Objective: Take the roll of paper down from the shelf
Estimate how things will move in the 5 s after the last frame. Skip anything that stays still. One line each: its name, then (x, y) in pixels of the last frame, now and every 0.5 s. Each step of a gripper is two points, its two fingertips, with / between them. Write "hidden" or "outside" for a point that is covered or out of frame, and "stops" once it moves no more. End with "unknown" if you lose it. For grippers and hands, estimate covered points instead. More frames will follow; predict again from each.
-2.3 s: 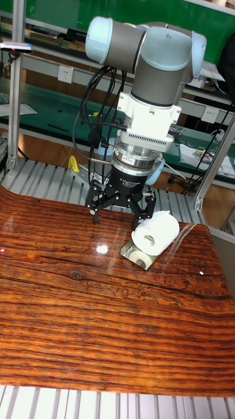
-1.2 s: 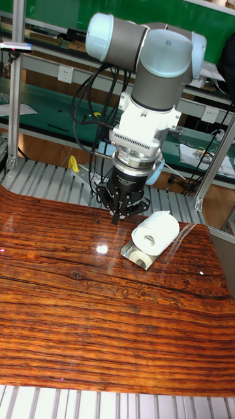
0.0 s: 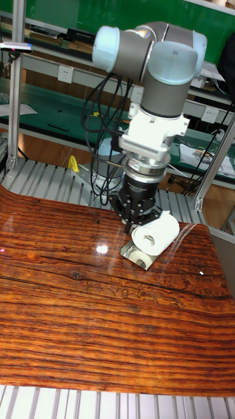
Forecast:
black two-finger gripper: (126, 233)/(128, 233) (134, 234)/(137, 235) (134, 230)/(140, 233) (132, 225)/(143, 229) (130, 221)/(145, 227) (130, 222)/(143, 227) (130, 223)/(140, 228) (131, 222)/(144, 227) (131, 220)/(149, 226) (140, 220)/(159, 227) (142, 219)/(161, 226)

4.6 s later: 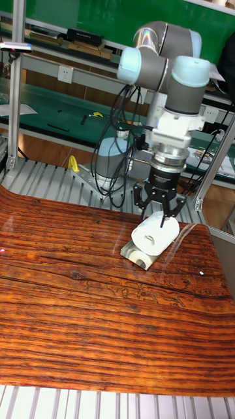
black two-finger gripper: (142, 220)/(161, 227) (142, 219)/(160, 226) (141, 217)/(160, 225) (143, 215)/(161, 222) (145, 214)/(167, 221) (145, 216)/(171, 224) (145, 216)/(170, 224) (144, 216)/(166, 224) (143, 216)/(161, 224) (143, 215)/(162, 223) (143, 212)/(166, 222)

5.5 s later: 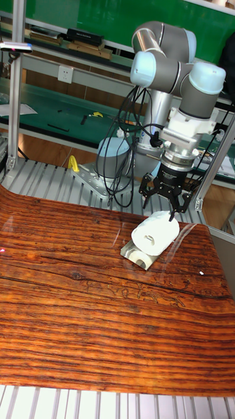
white toilet paper roll: (156, 233) (156, 233) (156, 233) (156, 233) (156, 234) (155, 234) (155, 234) (156, 235) (154, 234) (152, 232) (149, 231)
black two-finger gripper: (144, 208)/(170, 221) (144, 210)/(171, 222) (146, 212)/(172, 224) (147, 214)/(174, 226) (148, 216)/(173, 227) (149, 217)/(172, 227) (150, 219)/(171, 228) (155, 221)/(167, 228) (154, 219)/(164, 226) (153, 216)/(162, 224) (151, 214)/(159, 222)

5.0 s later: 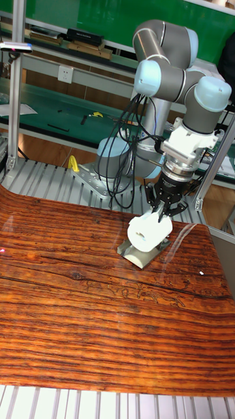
white toilet paper roll: (149, 231) (147, 233) (144, 236) (142, 238) (138, 240) (134, 243) (130, 244) (127, 245) (125, 245) (124, 245) (122, 246)
shiny metal roll holder: (144, 245) (144, 245) (144, 245) (144, 245) (143, 245) (142, 245) (141, 245) (139, 245) (138, 245) stops
black two-finger gripper: (151, 214)/(159, 222) (149, 216)/(157, 224) (145, 219)/(154, 226) (143, 221)/(151, 228) (138, 224)/(147, 230) (134, 227)/(143, 233) (130, 229)/(140, 234) (126, 230)/(137, 234) (124, 230)/(135, 234) (123, 230)/(134, 234) (121, 230)/(132, 235)

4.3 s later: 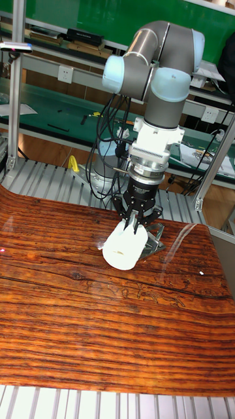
white toilet paper roll: (125, 245) (123, 246) (120, 247) (119, 249) (119, 249) (118, 249) (114, 248) (110, 247) (107, 247) (105, 250) (103, 252)
black two-finger gripper: (124, 230)/(135, 234) (122, 229)/(133, 234) (120, 230)/(130, 236) (119, 231)/(129, 237) (118, 232)/(129, 237) (116, 233)/(127, 237) (113, 233)/(124, 236) (109, 232)/(120, 235) (106, 233)/(117, 236) (104, 235)/(116, 238) (102, 237)/(114, 239)

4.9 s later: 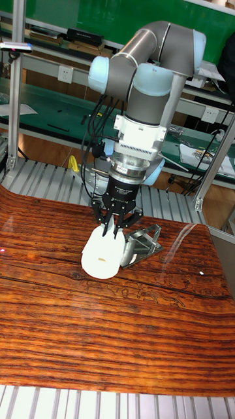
white toilet paper roll: (103, 252) (100, 253) (97, 254) (95, 254) (95, 255) (94, 255) (92, 256) (91, 255) (89, 254) (88, 252) (88, 252)
black two-finger gripper: (103, 236)/(115, 239) (99, 237)/(111, 240) (95, 238)/(107, 240) (92, 239)/(105, 241) (92, 240)/(104, 241) (92, 241)/(104, 241) (91, 242)/(101, 241) (89, 239)/(103, 238) (87, 234)/(106, 235) (84, 230)/(109, 232) (93, 233)/(114, 235)

